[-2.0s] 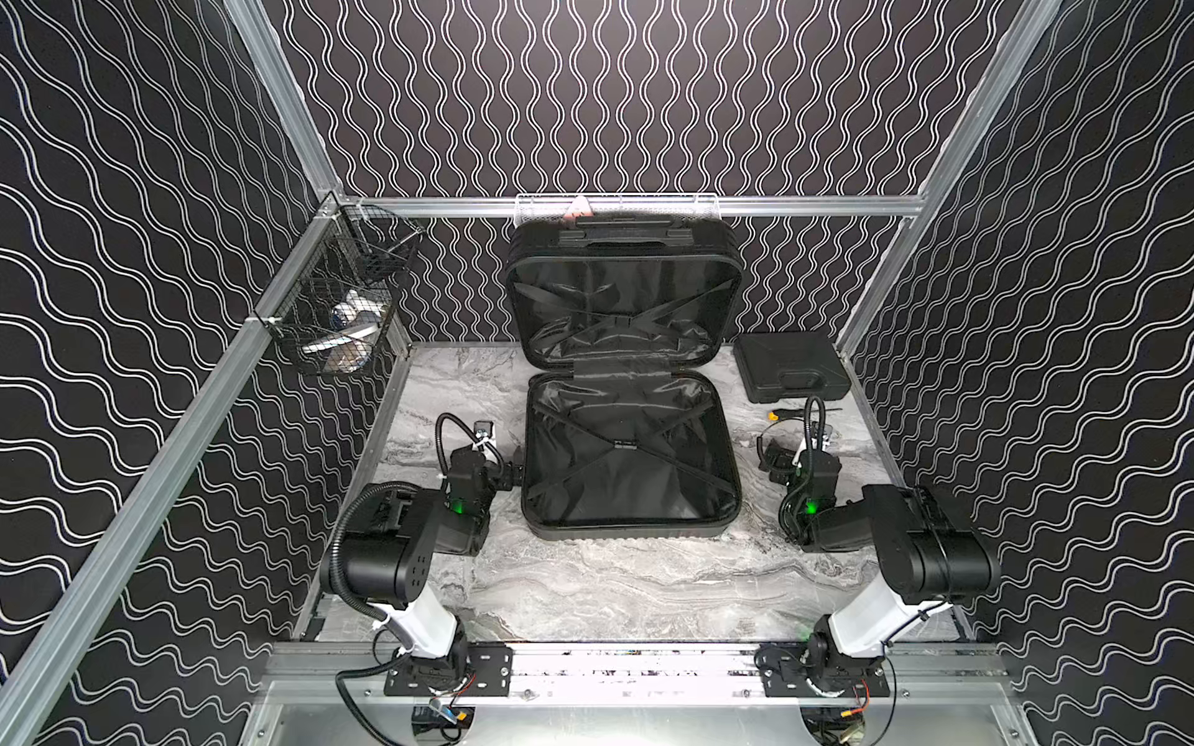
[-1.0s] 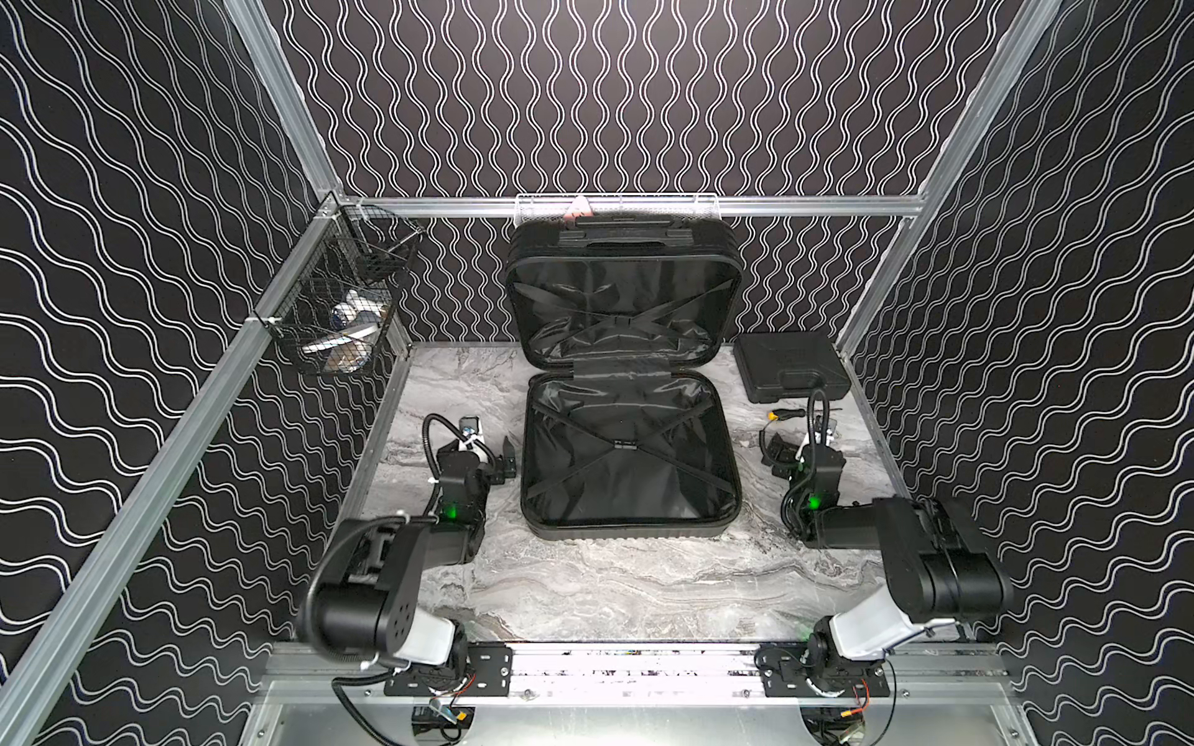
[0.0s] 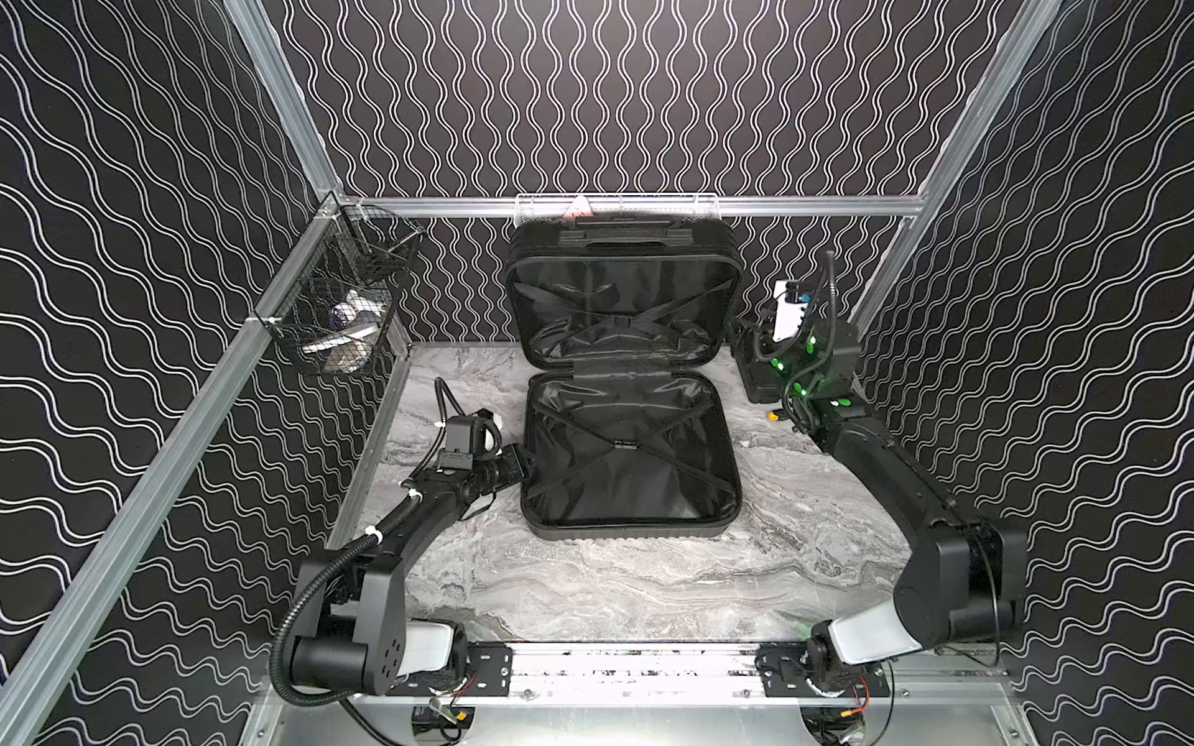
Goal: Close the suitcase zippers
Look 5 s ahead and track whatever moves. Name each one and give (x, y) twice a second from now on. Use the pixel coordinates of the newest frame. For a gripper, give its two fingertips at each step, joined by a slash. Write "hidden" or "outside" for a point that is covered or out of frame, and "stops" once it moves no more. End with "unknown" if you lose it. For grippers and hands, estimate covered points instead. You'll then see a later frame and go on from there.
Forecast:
black hard-shell suitcase: (625, 379) (625, 379) (626, 379) (625, 394) (622, 421) (620, 436) (618, 436) (588, 431) stops
left gripper: (524, 451)/(530, 470) (523, 451)/(528, 470) (522, 450)/(526, 468) (519, 439)/(525, 462) (483, 445)/(491, 471) (481, 434)/(490, 463) (504, 448)/(505, 475) (509, 460)/(509, 481) (527, 455)/(521, 477) (556, 461)/(547, 481) (558, 448)/(545, 466)
right gripper: (743, 328)/(743, 356) (735, 322)/(736, 345) (732, 322)/(734, 345) (733, 351)/(736, 375) (735, 421)/(737, 443) (733, 476)/(737, 498) (726, 490)/(728, 509) (679, 496)/(679, 513) (674, 496)/(675, 514) (670, 490)/(675, 509) (703, 477)/(705, 507)

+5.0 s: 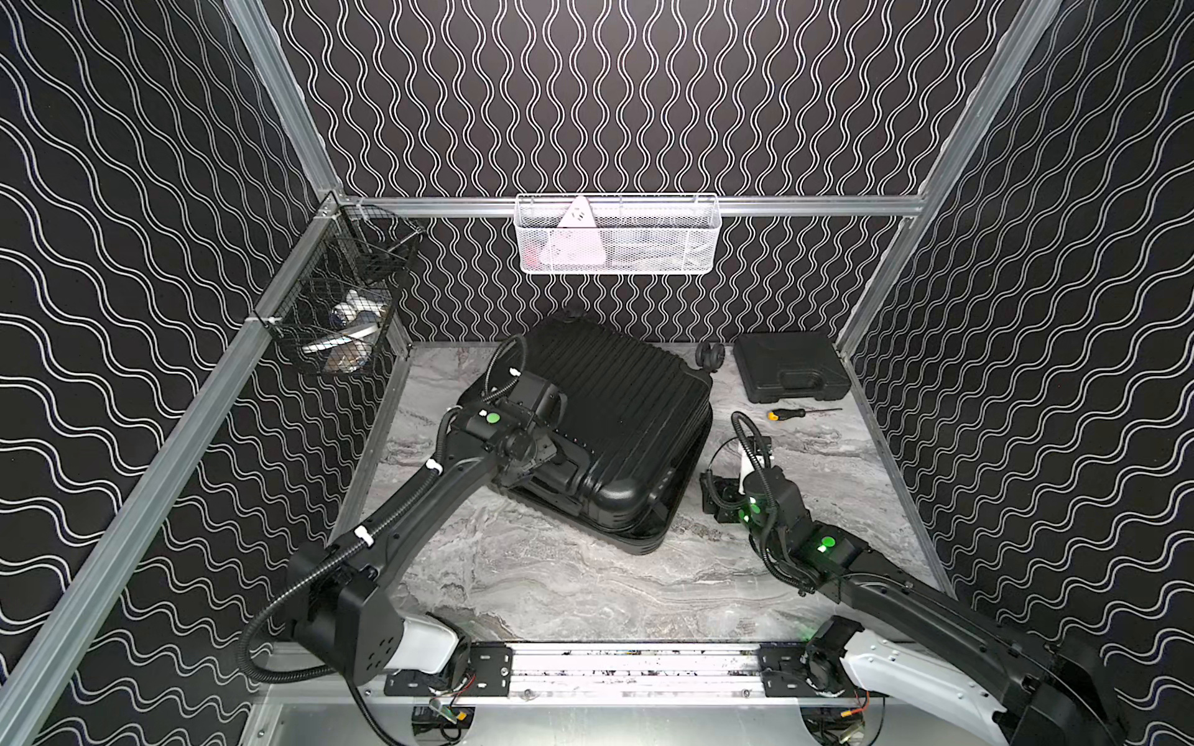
black hard-shell suitcase: (591, 431) (586, 457) (586, 457) (581, 460) (567, 446) (559, 432) stops
left gripper: (558, 448)/(545, 466) (498, 407)/(498, 431) (498, 414)/(498, 440) (498, 404)/(496, 428) (498, 382)/(492, 403) (499, 366)/(490, 384) stops
right gripper: (703, 477)/(705, 507) (726, 476)/(728, 505) (724, 476)/(728, 505) (715, 488)/(722, 511) (689, 500)/(697, 522) (663, 509)/(670, 531) (648, 508)/(651, 530) (643, 503)/(644, 525) stops

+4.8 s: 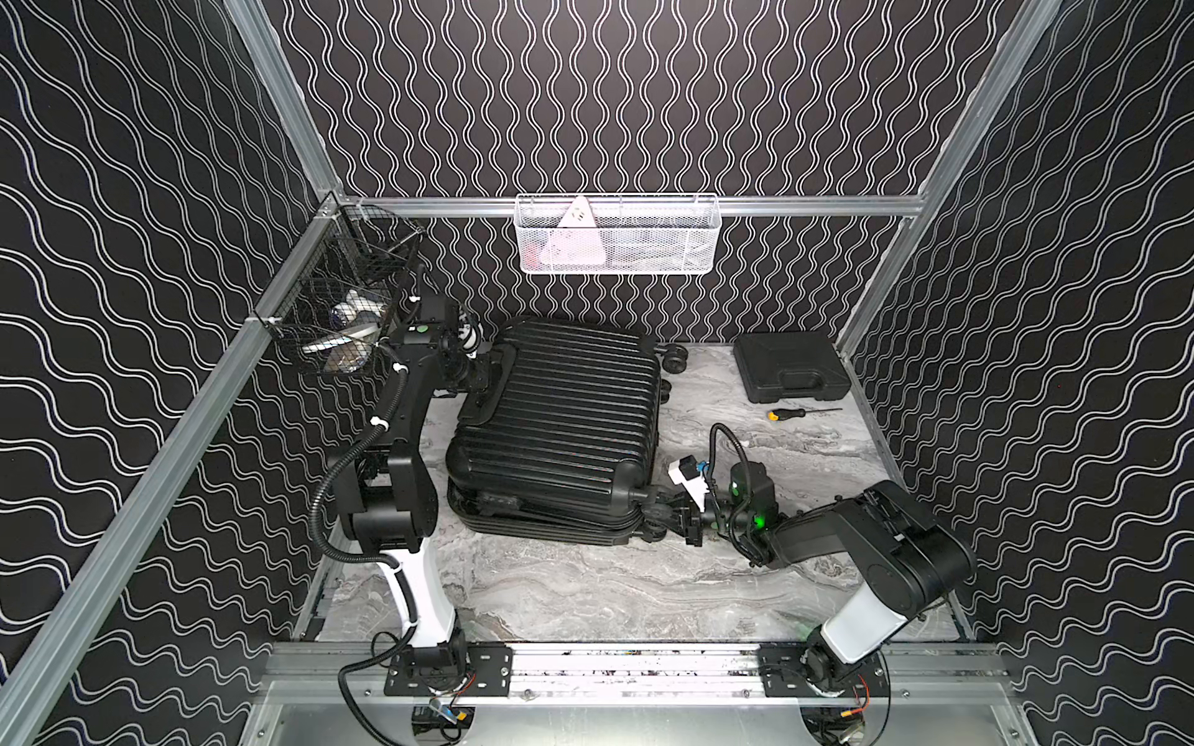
left gripper: (493, 366)/(483, 386) (491, 366)/(481, 387) (489, 367)/(479, 387) (487, 367)/(478, 388) (486, 367)/(477, 388) (485, 367)/(476, 388) (484, 367)/(475, 388) (479, 371)/(471, 391) (470, 379)/(464, 399) (463, 386)/(459, 406) (459, 395)/(456, 415)

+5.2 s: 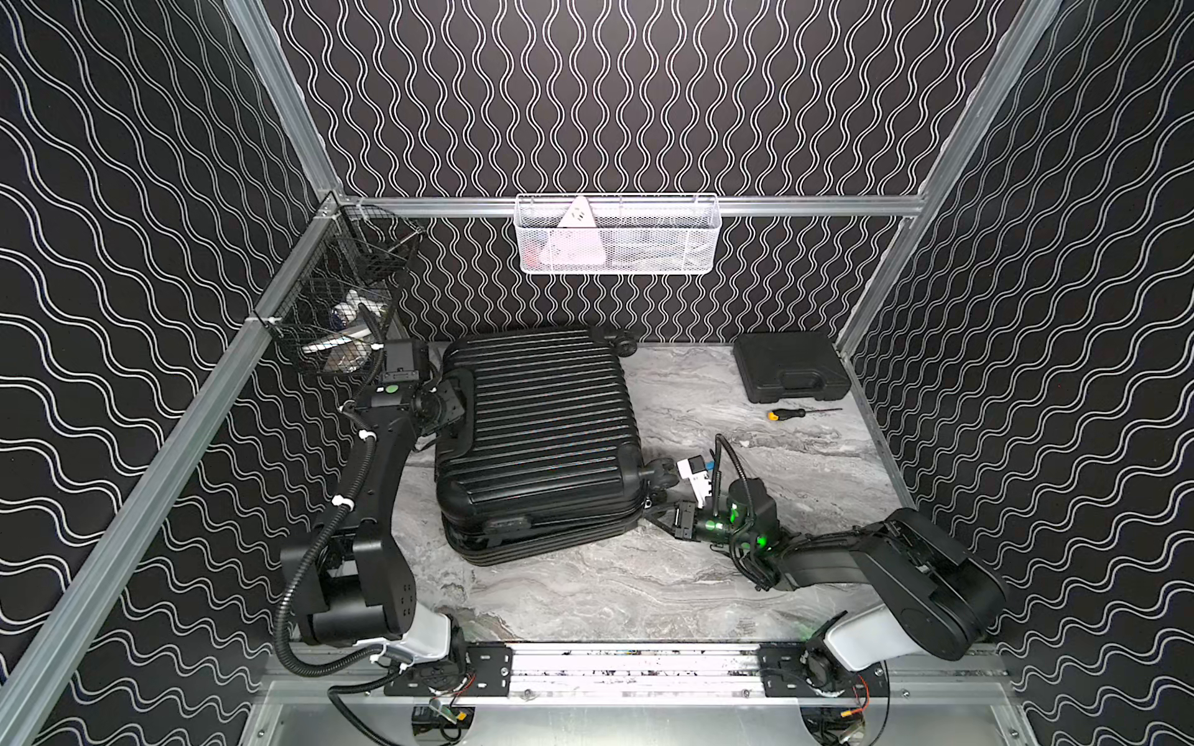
left gripper: (457, 399)/(455, 420) (455, 403)/(455, 423) (465, 397)/(465, 418) (470, 384)/(470, 407) (531, 376)/(534, 403) (666, 470)/(652, 489) (699, 486)/(682, 500) (694, 487)/(677, 500) (686, 463)/(672, 480) (596, 383)/(588, 412) (456, 357)/(465, 392)
right gripper: (645, 509)/(644, 518) (640, 517)/(636, 524) (634, 518)/(631, 526) (629, 526)/(625, 535) (652, 505)/(648, 513) (655, 504)/(651, 511) (657, 504)/(653, 512) (655, 509)/(652, 516) (649, 507)/(645, 515) stops

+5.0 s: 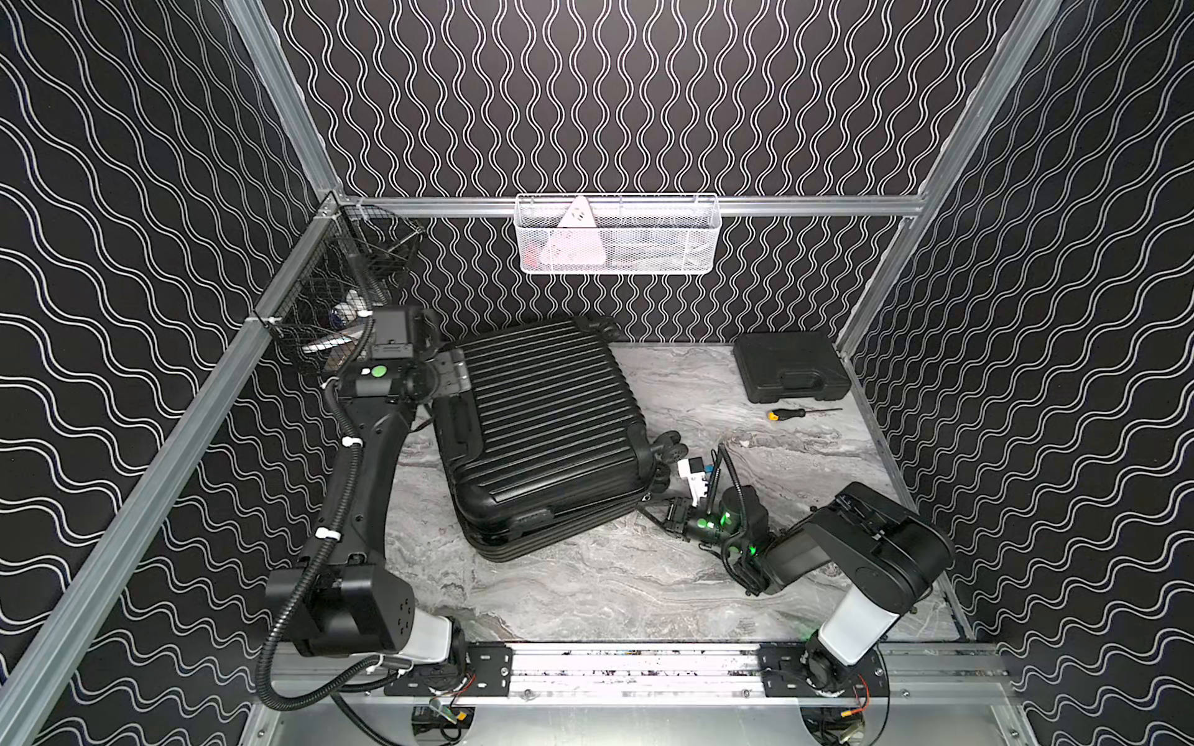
black hard-shell suitcase: (545, 436) (546, 436) (548, 435) (554, 435) (563, 432) (567, 429) (576, 428) stops
left gripper: (461, 354)/(468, 388) (454, 385)/(460, 415) (462, 411)/(464, 435) (476, 423)/(473, 446) (499, 433)/(488, 454) (515, 447)/(499, 467) (544, 413)/(536, 443) (545, 423)/(536, 450) (536, 460)/(522, 475) (539, 470)/(524, 483) (546, 482)/(528, 493)
right gripper: (644, 504)/(640, 511) (644, 500)/(641, 507) (645, 495)/(642, 503) (639, 504)/(635, 511) (610, 528)/(606, 535) (590, 542)/(586, 550) (621, 530)/(617, 537) (650, 519)/(646, 527) (655, 518)/(651, 526) (658, 517)/(654, 524) (666, 520)/(662, 528)

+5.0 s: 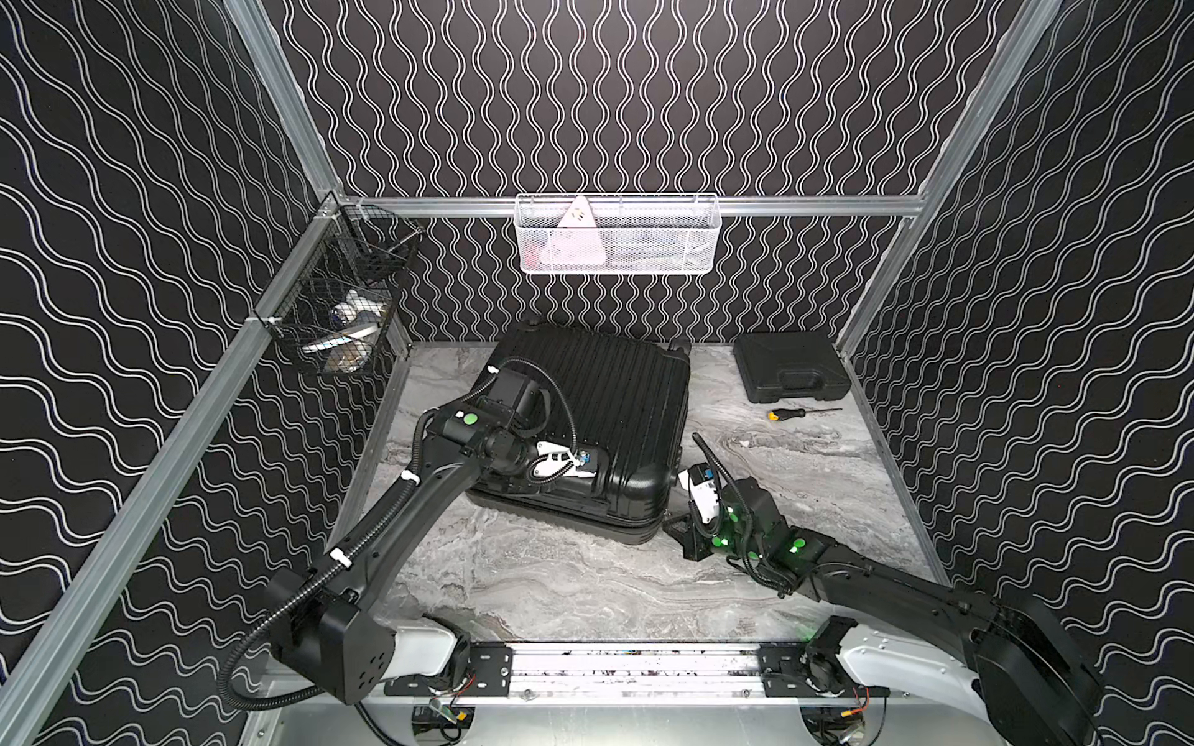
left gripper: (547, 483)/(528, 494) (560, 487)/(541, 496) (580, 490)/(562, 500) (590, 500)/(570, 511) (593, 498)/(573, 511) (610, 494)/(590, 507) (623, 483)/(604, 498) (632, 477)/(615, 490) (636, 474)/(619, 487) (638, 474)/(621, 487) (644, 466)/(627, 479)
right gripper: (666, 520)/(662, 528) (662, 528)/(659, 535) (666, 515)/(662, 524) (669, 509)/(665, 518) (664, 517)/(660, 524) (653, 509)/(649, 517) (640, 511)/(636, 518) (641, 511)/(638, 518) (642, 513)/(638, 520) (631, 520)/(628, 528) (617, 533)/(613, 540)

